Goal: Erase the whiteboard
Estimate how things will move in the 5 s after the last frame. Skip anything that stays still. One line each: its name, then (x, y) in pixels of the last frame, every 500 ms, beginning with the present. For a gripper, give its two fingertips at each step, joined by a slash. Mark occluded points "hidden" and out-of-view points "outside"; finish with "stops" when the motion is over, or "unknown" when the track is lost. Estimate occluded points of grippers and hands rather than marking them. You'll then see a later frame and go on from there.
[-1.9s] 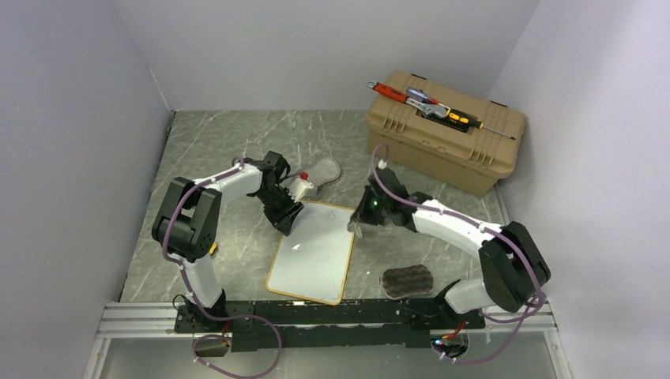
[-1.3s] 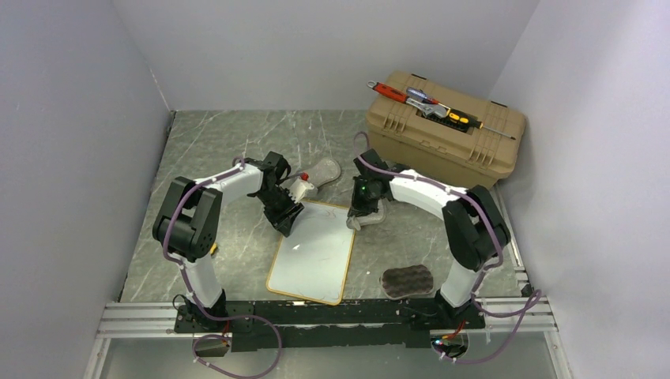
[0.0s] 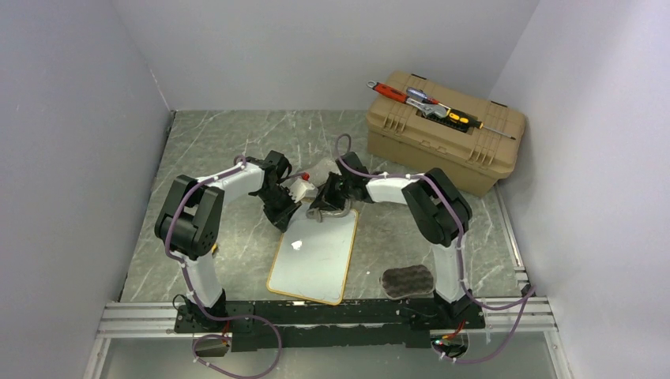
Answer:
yellow-framed whiteboard: (313, 253) (313, 253) (322, 260) (325, 263) (323, 261) (322, 260) (324, 260) (325, 260) (339, 263) (355, 264) (319, 260)
light grey wiping pad: (329, 209) (324, 206) (333, 211) (346, 213) (362, 222) (381, 236) (372, 229) (354, 230) (351, 232) (361, 236) (321, 232)
robot's left gripper: (284, 229)/(285, 231) (284, 231)/(284, 232) (283, 231)/(283, 232) (285, 232)/(287, 236) (289, 233)/(293, 237) (294, 236)/(297, 240) (295, 237)/(297, 241) (295, 238)/(298, 243) (295, 239)/(297, 242) (294, 236)/(296, 239) (285, 220)/(288, 224)
robot's right gripper: (313, 206)/(314, 207) (321, 204)/(321, 205) (324, 213)/(325, 214) (324, 209)/(324, 209) (368, 228)/(369, 229) (364, 232)/(365, 233) (355, 222)/(356, 222) (344, 228)/(344, 228) (316, 225)/(316, 225) (347, 229)/(347, 229) (303, 226)/(303, 227)

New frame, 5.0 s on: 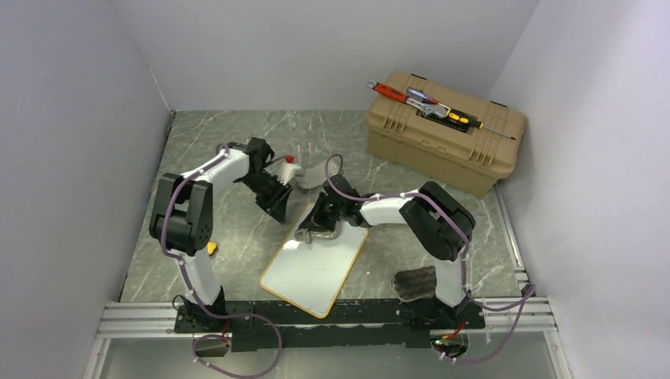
light grey wiping pad: (317, 231) (334, 229) (351, 227) (357, 223) (343, 218) (330, 213) (341, 219) (336, 218) (348, 224) (364, 237) (351, 234)
robot's left gripper: (282, 219)/(285, 222) (283, 219)/(289, 225) (289, 233)/(294, 238) (289, 233)/(292, 236) (289, 236)/(290, 236) stops
robot's right gripper: (302, 226)/(303, 226) (332, 200)/(333, 200) (352, 223)/(352, 224) (338, 218)/(338, 218) (324, 211)/(325, 212) (312, 209)/(313, 209) (328, 213)/(328, 214) (312, 208)/(312, 208) (348, 227)/(349, 228) (323, 223)/(323, 224) (334, 231)/(334, 231)

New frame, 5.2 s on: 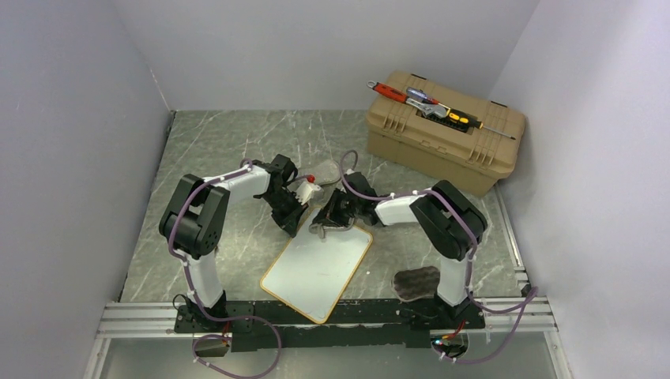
light grey wiping pad: (332, 225) (357, 230) (355, 225) (329, 217) (373, 244) (346, 246) (341, 260) (345, 266) (338, 271) (356, 272) (354, 260)
robot's right gripper: (318, 223)/(318, 223) (343, 229)/(343, 229) (339, 220)/(339, 220) (314, 215)/(314, 215) (360, 241)/(360, 241) (329, 242)/(329, 242) (335, 260)/(335, 260) (351, 267)/(351, 267) (308, 268)/(308, 268) (334, 278)/(334, 278) (329, 259)/(330, 259)

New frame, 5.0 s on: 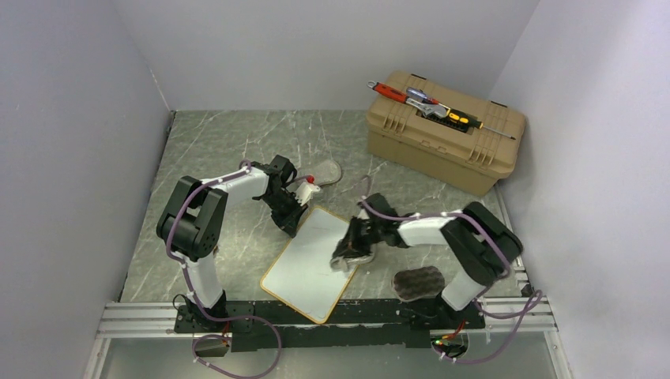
yellow-framed whiteboard: (317, 264) (317, 264) (317, 264) (317, 264) (317, 264) (317, 264) (317, 264) (317, 264) (318, 264) (322, 263) (331, 261)
light grey wiping pad: (354, 259) (380, 246) (366, 239) (360, 241) (354, 243) (347, 246) (350, 242) (370, 224) (380, 218) (386, 219) (395, 221)
robot's left gripper: (293, 237)/(294, 238) (293, 237)/(294, 238) (293, 237)/(294, 238) (294, 237)/(294, 238) (294, 237)/(294, 238) (294, 236)/(294, 237) (284, 229)/(287, 233) (264, 257)/(266, 280) (263, 267)/(257, 296) (265, 255)/(261, 284) (272, 249)/(271, 275)
robot's right gripper: (336, 256)/(336, 256) (365, 241)/(365, 242) (352, 236)/(352, 237) (341, 238)/(341, 238) (308, 232)/(309, 232) (340, 242)/(340, 243) (343, 233)/(343, 233) (355, 217)/(356, 217) (362, 214)/(363, 214) (366, 215)/(367, 215) (382, 214)/(382, 214)

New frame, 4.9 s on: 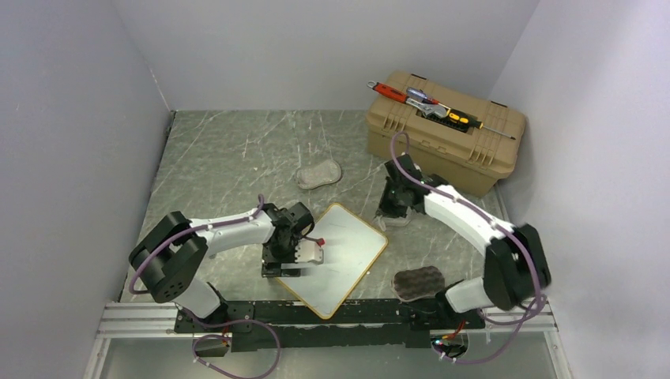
yellow-framed whiteboard: (331, 261) (330, 260) (323, 256) (311, 249) (300, 242) (302, 235) (306, 227) (311, 219) (314, 220) stops
light grey wiping pad: (395, 218) (401, 246) (396, 254) (385, 247) (373, 240) (367, 231) (362, 222) (367, 223) (352, 238) (335, 253) (309, 257)
robot's left gripper: (272, 250)/(270, 276) (271, 223)/(277, 249) (258, 224)/(272, 240) (266, 215)/(282, 229) (256, 198)/(273, 208) (267, 228)/(279, 234) (268, 228)/(275, 229) (277, 214)/(280, 215) (279, 216)/(281, 216) (280, 219)/(280, 219) (281, 223)/(281, 223)
robot's right gripper: (380, 212)/(380, 213) (384, 264)/(384, 264) (378, 257)/(378, 257) (347, 204)/(347, 204) (354, 236)/(354, 236) (341, 248)/(342, 248) (337, 237)/(338, 237) (349, 218)/(349, 218) (335, 244)/(335, 244) (323, 253)/(323, 253) (281, 258)/(281, 258)

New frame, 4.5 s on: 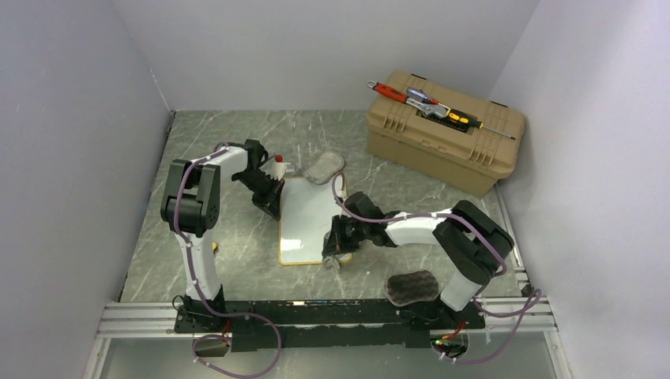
yellow-framed whiteboard: (315, 220) (316, 224) (319, 221) (318, 221) (319, 220) (319, 220) (319, 219) (319, 220) (314, 230) (308, 237) (306, 240)
light grey wiping pad: (336, 252) (311, 257) (331, 256) (345, 251) (358, 260) (362, 266) (362, 265) (367, 259) (382, 246) (377, 220) (367, 198)
grey oval sponge: (323, 168) (327, 168) (324, 166) (324, 166) (323, 166) (323, 166) (323, 166) (318, 166) (300, 171) (294, 171) (292, 175)
robot's left gripper: (280, 219)/(280, 219) (280, 223)/(280, 223) (283, 225)/(283, 225) (281, 225)/(281, 225) (285, 177)/(291, 182) (288, 185)/(292, 187) (287, 169)/(294, 174) (290, 176)/(293, 179) (267, 211)/(269, 213) (274, 246)/(275, 247) (262, 209)/(266, 213)
robot's right gripper: (324, 253)/(325, 253) (281, 258)/(281, 258) (317, 255)/(317, 255) (319, 246)/(320, 246) (343, 263)/(344, 263) (343, 264)/(344, 264) (344, 263)/(344, 263) (346, 253)/(347, 254) (363, 244)/(364, 245) (355, 209)/(355, 210) (353, 189)/(353, 189)

